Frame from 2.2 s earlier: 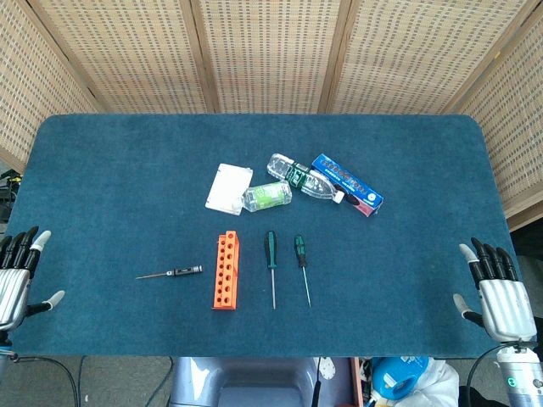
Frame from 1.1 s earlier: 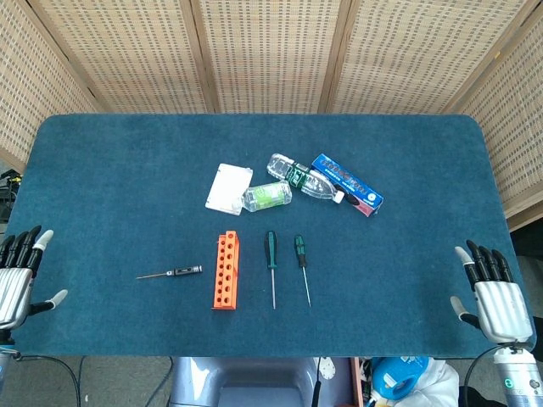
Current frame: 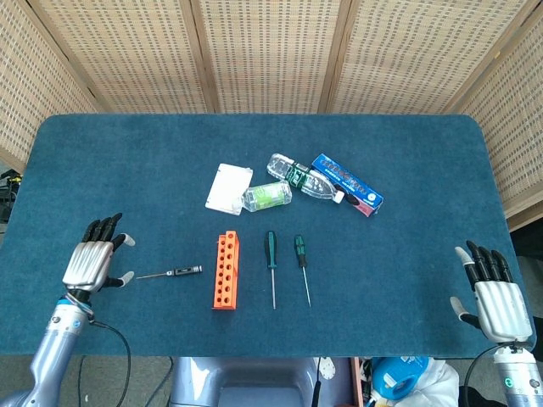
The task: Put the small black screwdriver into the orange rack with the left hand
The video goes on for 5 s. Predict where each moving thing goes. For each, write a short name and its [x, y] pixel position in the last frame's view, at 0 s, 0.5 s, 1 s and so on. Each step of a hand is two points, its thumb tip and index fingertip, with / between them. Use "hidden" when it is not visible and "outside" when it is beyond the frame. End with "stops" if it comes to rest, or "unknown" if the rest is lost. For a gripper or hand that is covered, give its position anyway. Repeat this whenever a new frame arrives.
small black screwdriver: [171, 273] [171, 273] [171, 273] [171, 273] [171, 273] [171, 273] [171, 273] [174, 266] [186, 253] [193, 241] [215, 240]
left hand: [132, 273]/[133, 244] [161, 273]/[162, 247] [180, 275]/[181, 252] [189, 277]/[189, 257] [197, 277]/[196, 259] [199, 276]/[199, 261] [199, 274]/[197, 264] [199, 267]/[199, 258] [202, 252]/[199, 243] [203, 240]/[199, 231] [223, 240]/[219, 230]

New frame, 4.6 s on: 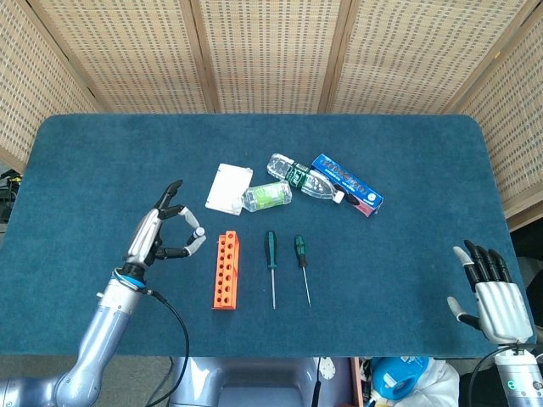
small black screwdriver: [194, 238] [220, 240] [229, 242] [235, 244] [237, 247] [234, 250] [231, 252] stops
left hand: [204, 238]/[199, 229] [227, 240]/[224, 231] [238, 243]/[233, 233] [244, 245]/[239, 235] [246, 248]/[241, 238] [241, 251]/[237, 241] [236, 253]/[233, 243] stops

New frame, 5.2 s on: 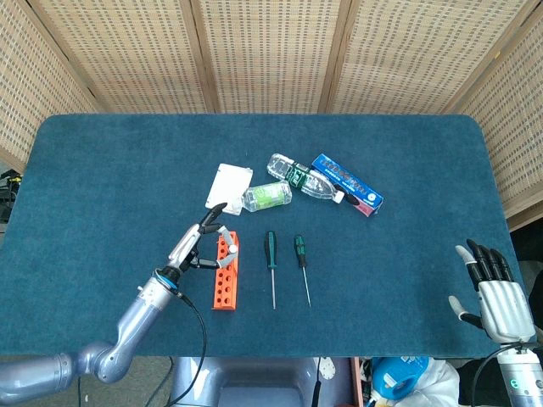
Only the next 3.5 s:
left hand: [236, 254]/[232, 245] [235, 254]/[231, 244] [234, 254]/[230, 244] [231, 253]/[230, 241] [227, 251]/[229, 232] [219, 247]/[220, 219] [181, 252]/[183, 215] [143, 263]/[145, 223]

